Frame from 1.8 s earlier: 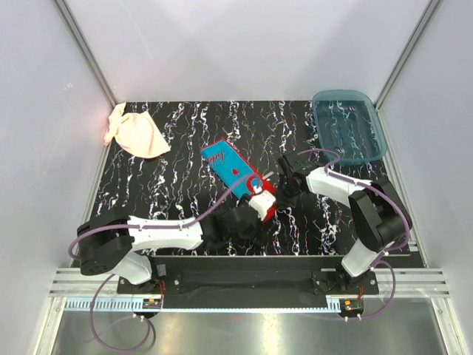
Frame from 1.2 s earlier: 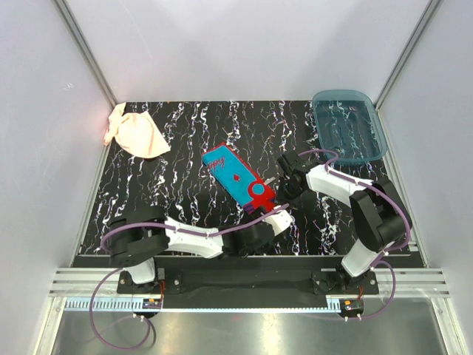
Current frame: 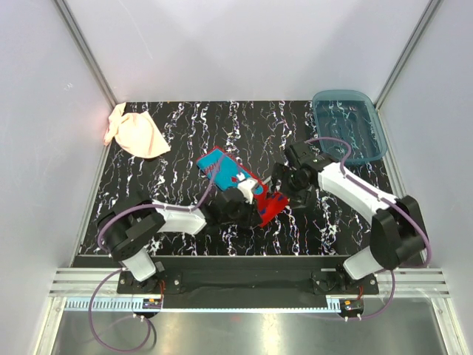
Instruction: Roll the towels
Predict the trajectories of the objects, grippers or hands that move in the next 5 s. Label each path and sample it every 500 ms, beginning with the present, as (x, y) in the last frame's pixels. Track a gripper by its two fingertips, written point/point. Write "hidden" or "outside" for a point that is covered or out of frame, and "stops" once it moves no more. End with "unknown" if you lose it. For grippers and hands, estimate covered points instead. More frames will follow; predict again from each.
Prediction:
blue and red towel: (241, 185) (239, 184) (237, 183) (235, 183) (236, 183) (237, 188) (236, 192) (235, 196) (235, 199) stops
robot's left gripper: (259, 219)/(263, 221) (260, 212)/(261, 211) (255, 217)/(256, 214) (255, 215)/(256, 211) (250, 217)/(255, 207) (250, 201)/(268, 213) (256, 219)/(272, 239) (267, 220)/(279, 234) (267, 223)/(275, 230) (253, 223)/(254, 223) (246, 226)/(246, 225)
robot's right gripper: (267, 198)/(290, 206) (268, 199)/(288, 208) (264, 198)/(279, 208) (264, 205)/(269, 209) (268, 205)/(268, 205) (272, 211)/(272, 211) (273, 214)/(273, 214) (275, 220)/(275, 220) (271, 220)/(275, 221) (261, 208)/(284, 214) (260, 203)/(281, 210)

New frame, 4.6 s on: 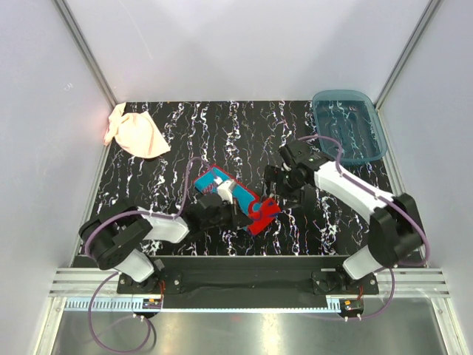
robot's left gripper: (252, 221)/(252, 221) (246, 226)/(246, 226) (250, 223)/(250, 223) (245, 226)/(251, 221) (246, 212)/(263, 221) (250, 225)/(264, 239) (262, 232)/(263, 232) (250, 225)/(251, 225) (244, 224)/(244, 224) (247, 224)/(247, 224) (247, 226)/(249, 223)
robot's right gripper: (260, 202)/(283, 208) (261, 208)/(281, 216) (253, 214)/(264, 219) (257, 215)/(257, 215) (261, 216)/(261, 216) (263, 217)/(263, 217) (264, 219)/(264, 219) (253, 209)/(276, 215) (252, 204)/(273, 211) (251, 211)/(265, 218) (253, 213)/(253, 213)

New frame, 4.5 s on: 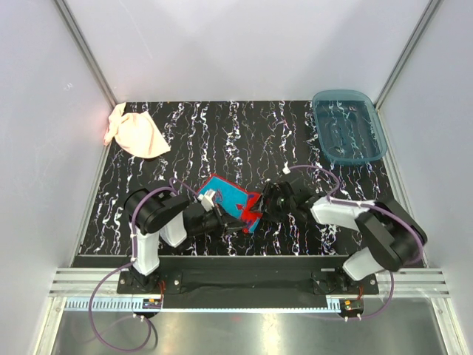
blue and red towel: (231, 203) (230, 206) (237, 205) (238, 207) (240, 212) (241, 214) stops
robot's left gripper: (247, 224)/(247, 224) (247, 226)/(249, 222) (250, 203)/(263, 206) (251, 226)/(266, 240) (259, 226)/(274, 241) (265, 231)/(268, 233) (252, 224)/(254, 226) (246, 224)/(248, 225) (240, 229)/(242, 229) (240, 228)/(242, 227) (242, 228)/(247, 224)
robot's right gripper: (250, 210)/(263, 217) (254, 213)/(254, 213) (265, 213)/(265, 213) (266, 217)/(266, 217) (266, 219)/(266, 219) (267, 220)/(267, 220) (255, 211)/(275, 217) (253, 199)/(276, 207) (250, 209)/(269, 220) (246, 214)/(259, 221) (251, 217)/(251, 218)

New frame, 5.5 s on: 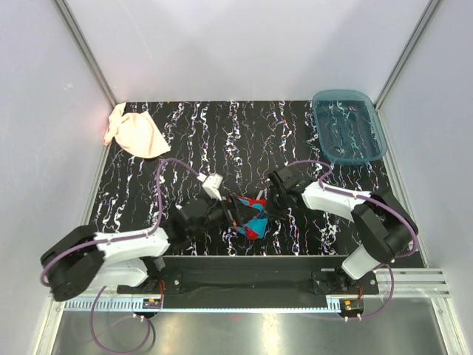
blue and red towel: (244, 216) (245, 217) (247, 218) (247, 217) (246, 214) (242, 208) (239, 206) (239, 209) (237, 211) (245, 203) (303, 143)
robot's left gripper: (244, 208)/(259, 211) (252, 223)/(273, 242) (261, 228)/(274, 242) (259, 228)/(260, 229) (250, 226)/(250, 226) (239, 216)/(239, 216) (233, 216)/(233, 215) (233, 217)/(233, 216) (231, 218)/(231, 216) (230, 214)/(232, 200) (227, 200)/(229, 189)
robot's right gripper: (261, 219)/(262, 219) (264, 219)/(265, 220) (264, 221)/(265, 221) (263, 220)/(265, 221) (254, 213)/(277, 222) (256, 200)/(278, 210) (251, 206)/(268, 216) (242, 205)/(253, 212) (234, 204)/(242, 210) (238, 209)/(238, 209) (288, 140)/(288, 141)

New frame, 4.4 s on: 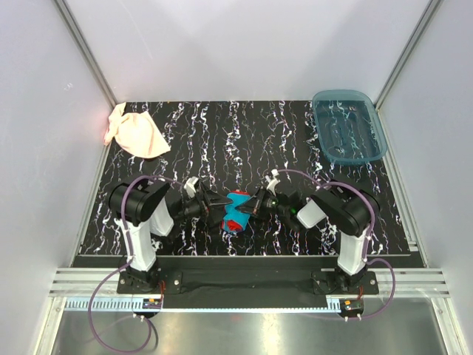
blue and red towel: (237, 212) (295, 151) (336, 111) (343, 109) (340, 114) stops
peach towel: (136, 133) (136, 133) (136, 133) (136, 133) (136, 133) (136, 133) (136, 133) (137, 132) (137, 131) (163, 140) (200, 155)
robot's left gripper: (230, 215)/(232, 201) (227, 205)/(228, 193) (216, 189)/(226, 184) (212, 202)/(225, 197) (210, 203)/(223, 199) (187, 182)/(208, 177) (145, 169)/(163, 153) (145, 160)/(156, 141) (149, 152)/(154, 142) (176, 143)/(176, 143) (224, 155)/(235, 143)
robot's right gripper: (237, 209)/(237, 209) (275, 149)/(275, 149) (348, 104)/(349, 105) (346, 111)/(347, 114) (339, 104)/(346, 122) (345, 97)/(356, 117) (286, 137)/(303, 147) (288, 170)/(307, 178) (289, 175)/(308, 183) (293, 179)/(313, 187) (302, 184)/(324, 194)

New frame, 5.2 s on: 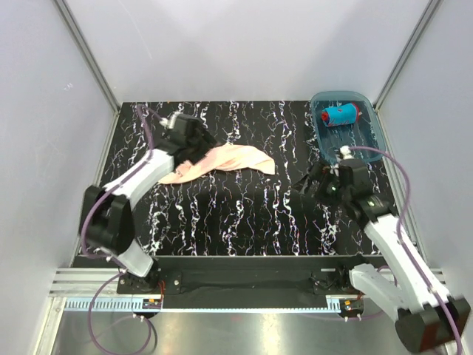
peach towel: (211, 160) (211, 160) (211, 160) (212, 156) (211, 138) (197, 153) (204, 93) (186, 200) (196, 210) stops
robot's left gripper: (204, 155)/(217, 142) (165, 138)/(179, 128) (183, 141)/(195, 134) (199, 146)/(199, 146) (201, 106)/(201, 106) (202, 126)/(202, 126) (181, 33)/(181, 33) (176, 150)/(177, 149) (172, 172)/(173, 172) (168, 172)/(168, 172) (167, 175)/(168, 174)
robot's right gripper: (293, 187)/(312, 197) (266, 165)/(282, 177) (265, 170)/(281, 181) (267, 177)/(283, 188) (265, 168)/(280, 181) (255, 165)/(267, 178) (256, 161)/(269, 174) (260, 164)/(274, 176) (238, 212)/(254, 219) (231, 229)/(241, 233) (234, 225)/(248, 229)

